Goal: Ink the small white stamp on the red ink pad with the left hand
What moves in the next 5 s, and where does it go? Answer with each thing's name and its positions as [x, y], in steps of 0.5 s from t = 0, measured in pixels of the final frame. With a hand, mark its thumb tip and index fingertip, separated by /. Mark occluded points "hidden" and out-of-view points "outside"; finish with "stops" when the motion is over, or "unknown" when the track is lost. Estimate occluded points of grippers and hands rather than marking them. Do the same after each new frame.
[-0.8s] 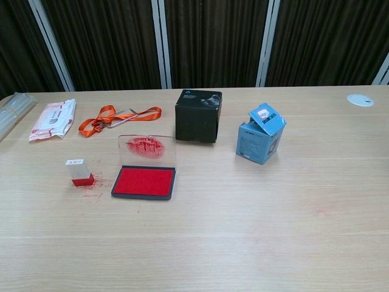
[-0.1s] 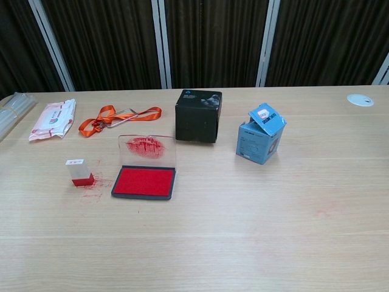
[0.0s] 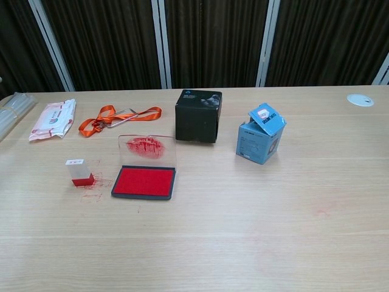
small white stamp with red base: [80, 173] [80, 173] [80, 173] [80, 173] [80, 173] [81, 173] [83, 167] [110, 160] [133, 163] [140, 169] [140, 174]
left robot hand: outside [50, 157]/[64, 123] [63, 163]/[73, 143] [71, 166]/[78, 150] [77, 169]/[81, 157] [80, 169]/[81, 161] [82, 163]/[82, 155] [110, 155]/[111, 147] [134, 158]/[136, 150] [140, 166]/[143, 157] [141, 170]/[143, 162]

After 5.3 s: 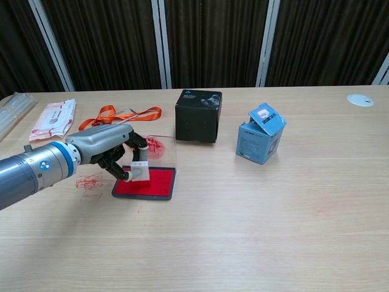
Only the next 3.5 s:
small white stamp with red base: [140, 175] [140, 175] [123, 150] [83, 159] [75, 175] [79, 182] stops
left robot hand: [142, 172]/[143, 163] [142, 173]/[143, 164] [122, 146]/[124, 137] [82, 155]/[84, 146] [73, 171]/[76, 163] [74, 183]/[84, 166] [54, 171]/[72, 127] [27, 142]/[46, 77]

